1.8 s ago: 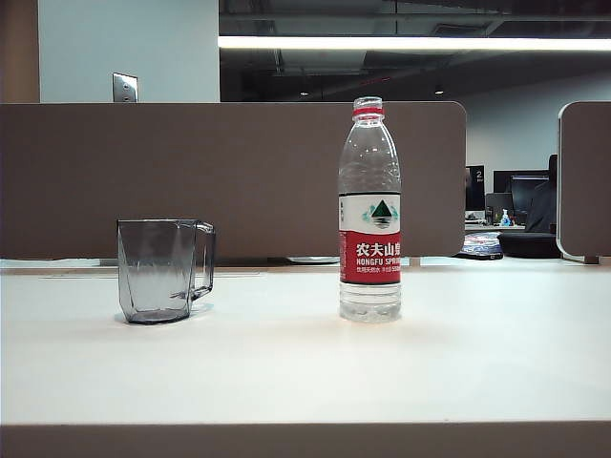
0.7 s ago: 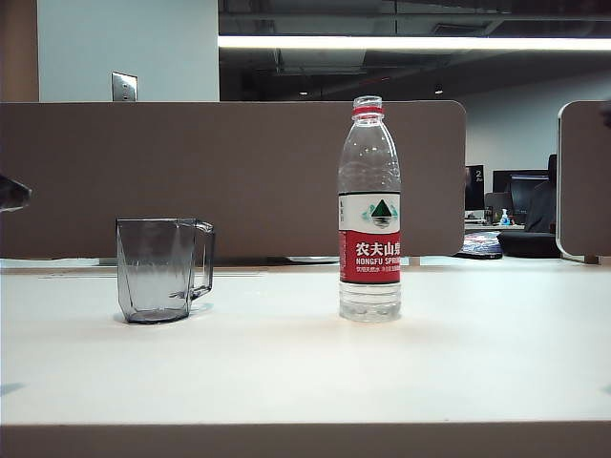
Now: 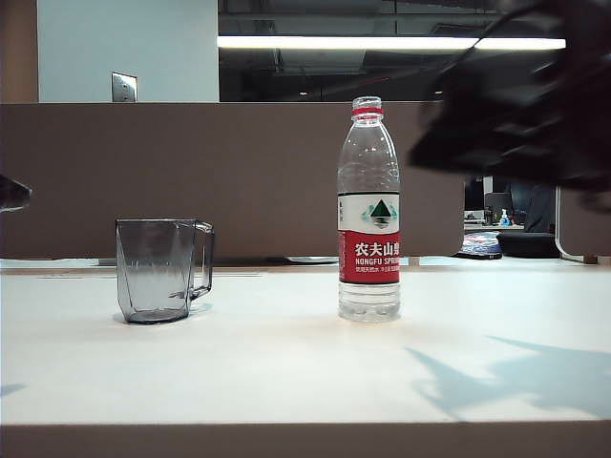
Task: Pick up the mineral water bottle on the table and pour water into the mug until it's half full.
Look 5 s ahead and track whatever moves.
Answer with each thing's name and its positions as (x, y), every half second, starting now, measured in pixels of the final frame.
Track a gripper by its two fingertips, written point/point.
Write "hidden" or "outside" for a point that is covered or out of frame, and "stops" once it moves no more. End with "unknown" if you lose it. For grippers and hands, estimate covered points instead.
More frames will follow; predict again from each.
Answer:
clear water bottle with red label: (369, 210) (369, 210) (369, 210) (370, 210) (370, 210) (368, 210) (351, 206) (302, 190) (268, 184) (265, 194) (263, 194)
robot's left gripper: (20, 197)/(20, 197) (20, 197)/(20, 197) (20, 197)/(20, 197) (20, 197)/(20, 197) (20, 196)/(20, 196) (20, 195)/(20, 195) outside outside stops
robot's right gripper: (416, 150)/(495, 162) (341, 195)/(412, 202) (332, 223)/(399, 228) (332, 227)/(393, 231) (339, 227)/(387, 230) (337, 228)/(384, 231) (336, 229)/(383, 223) (267, 214)/(306, 192) (263, 216)/(286, 182) (272, 223)/(280, 189) (275, 222)/(279, 188)

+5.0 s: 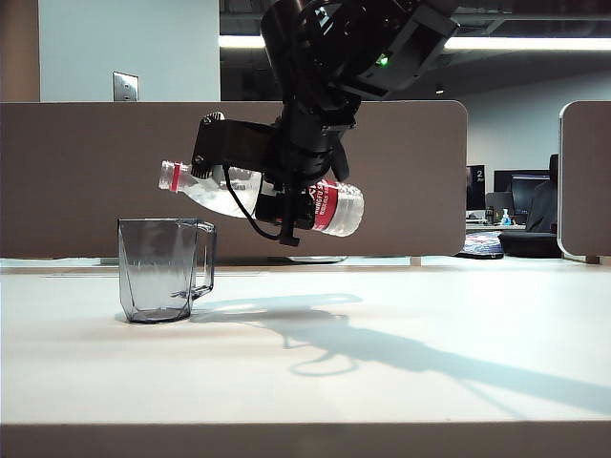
clear water bottle with red label: (263, 194) (273, 198) (274, 193) (274, 191) (276, 190) (276, 188) (272, 190) (266, 180) (272, 171) (304, 181) (324, 202)
robot's right gripper: (275, 222)/(279, 187) (288, 222)/(286, 186) (292, 220)/(287, 185) (291, 212)/(285, 176) (292, 212)/(285, 176) (294, 210)/(288, 174) (288, 211)/(285, 175) (278, 226)/(289, 192) (253, 186)/(285, 174) (278, 209)/(310, 214) (298, 216)/(331, 220)

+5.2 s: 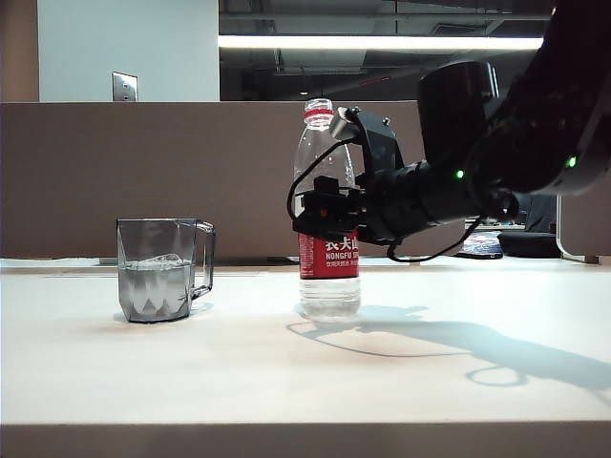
robot's right gripper: (297, 227)/(329, 230) (288, 238)/(340, 245) (311, 209)/(366, 220) (349, 162)/(388, 186) (391, 124)/(391, 125) (391, 125)/(391, 125) (495, 86)/(495, 86) outside outside outside outside

